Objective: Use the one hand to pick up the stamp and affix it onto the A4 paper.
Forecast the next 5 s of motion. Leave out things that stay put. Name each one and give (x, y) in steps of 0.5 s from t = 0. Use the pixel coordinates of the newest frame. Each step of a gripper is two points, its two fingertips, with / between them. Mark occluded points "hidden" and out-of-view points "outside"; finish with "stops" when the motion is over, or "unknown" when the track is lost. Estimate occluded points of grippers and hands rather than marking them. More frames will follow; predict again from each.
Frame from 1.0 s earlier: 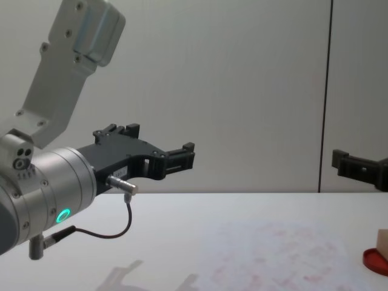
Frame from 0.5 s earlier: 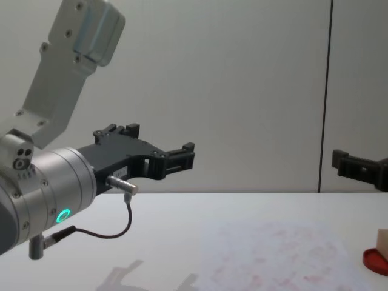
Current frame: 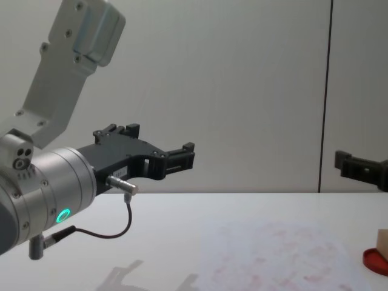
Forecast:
wooden stamp: (384, 245) (384, 245) (384, 245) (384, 245) (384, 245) (384, 245) (383, 237) (369, 218) (339, 238) (309, 257) (305, 256)
right gripper: (340, 159)/(387, 153) (359, 186)/(387, 181) (374, 214)/(387, 209) (375, 237)/(387, 233) (370, 250)/(387, 245) (373, 253)/(387, 249) (381, 244)/(387, 239) (361, 223)/(382, 219) (333, 242)/(354, 237) (304, 261)/(325, 255) (300, 260)/(321, 254)

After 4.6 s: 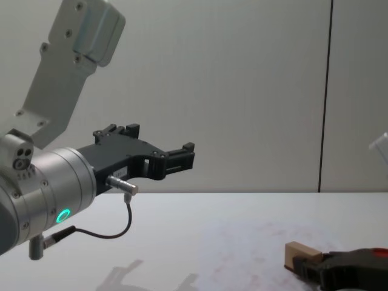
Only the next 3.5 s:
wooden stamp: (303, 261) (305, 255) (307, 249) (337, 217) (368, 222) (380, 238) (382, 244) (382, 244)
right gripper: (298, 264)/(319, 259) (300, 259)/(322, 253) (301, 253)/(324, 247) (331, 220)/(353, 216) (362, 226)/(381, 222) (379, 243)/(387, 239) (376, 248)/(387, 243) (366, 240)/(387, 236)

